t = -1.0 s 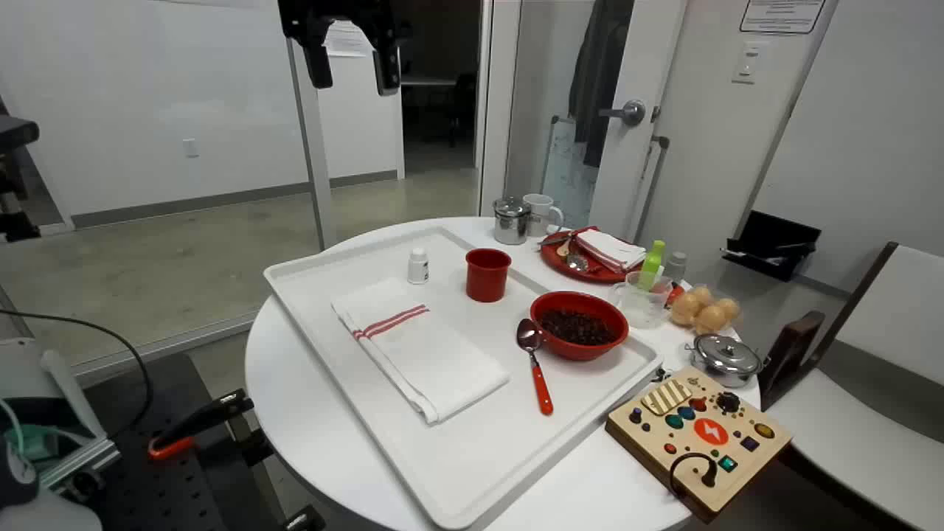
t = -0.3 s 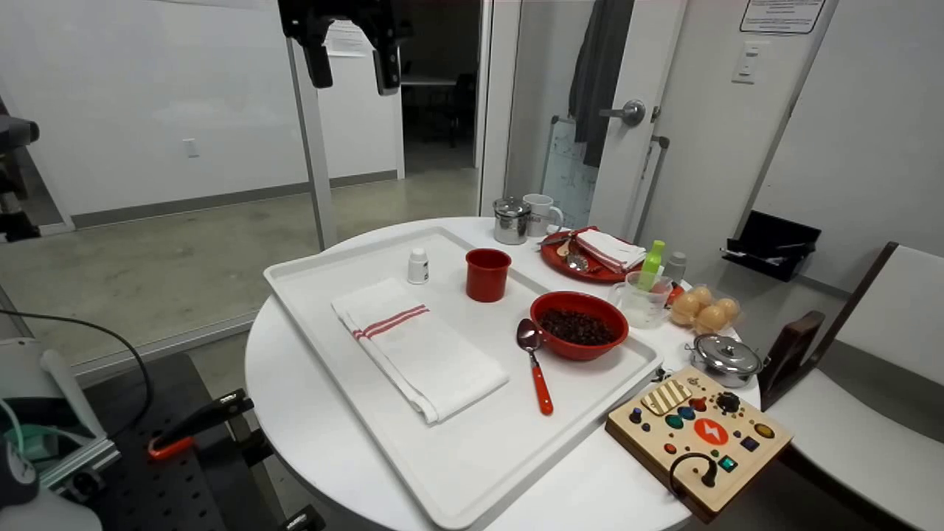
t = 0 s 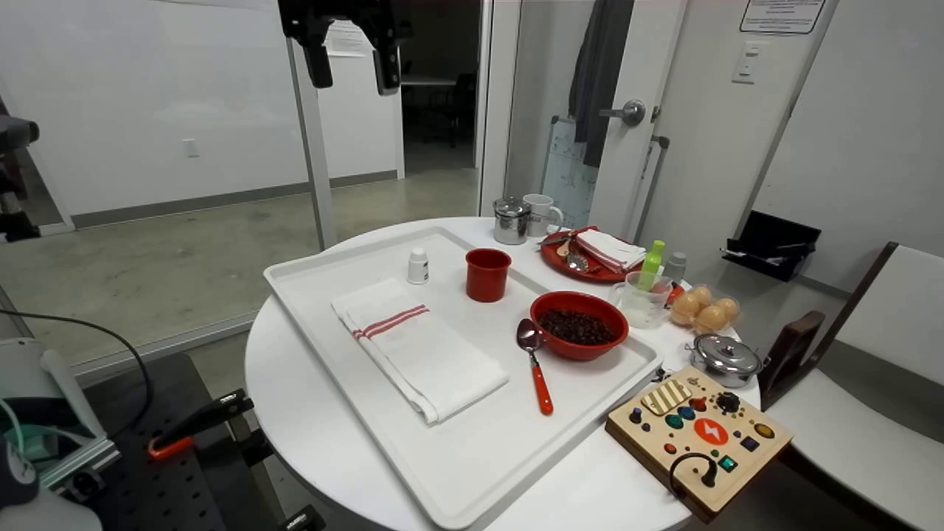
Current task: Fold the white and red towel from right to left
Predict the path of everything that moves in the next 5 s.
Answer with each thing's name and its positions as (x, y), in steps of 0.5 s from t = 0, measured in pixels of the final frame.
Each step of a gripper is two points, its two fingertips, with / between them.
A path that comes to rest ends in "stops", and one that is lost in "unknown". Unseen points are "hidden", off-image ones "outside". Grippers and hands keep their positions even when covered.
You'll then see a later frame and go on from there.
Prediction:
gripper: (387, 94)/(327, 88) (399, 99)/(341, 93) (461, 154)/(408, 145) (494, 225)/(445, 211) (490, 300)/(444, 275) (473, 352)/(429, 321) (499, 338)/(450, 320) (499, 345)/(451, 326) (496, 350)/(451, 332) (499, 374)/(456, 353) (506, 402)/(464, 378)

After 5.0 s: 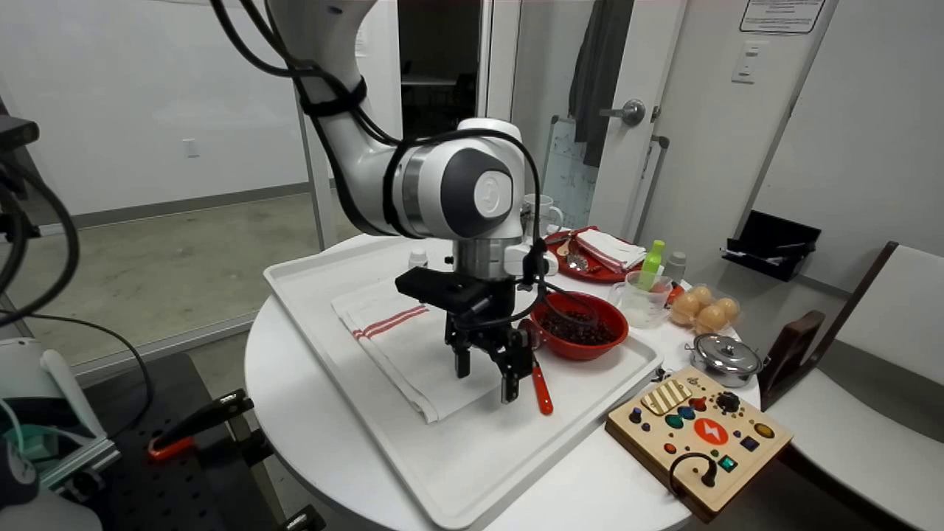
white towel with red stripes: (419, 347) (419, 347) (420, 347) (423, 345) (423, 335) (420, 332) (411, 325) (404, 317) (404, 323) stops
gripper: (506, 402)/(464, 378) (494, 403)/(470, 387) (480, 393)/(478, 392) (484, 383)/(480, 380) (492, 342)/(488, 340) (461, 314)/(457, 312) (424, 283)/(420, 282) (399, 272)/(396, 271) (403, 290)/(400, 289) (397, 301)/(392, 300) (412, 296)/(385, 291)

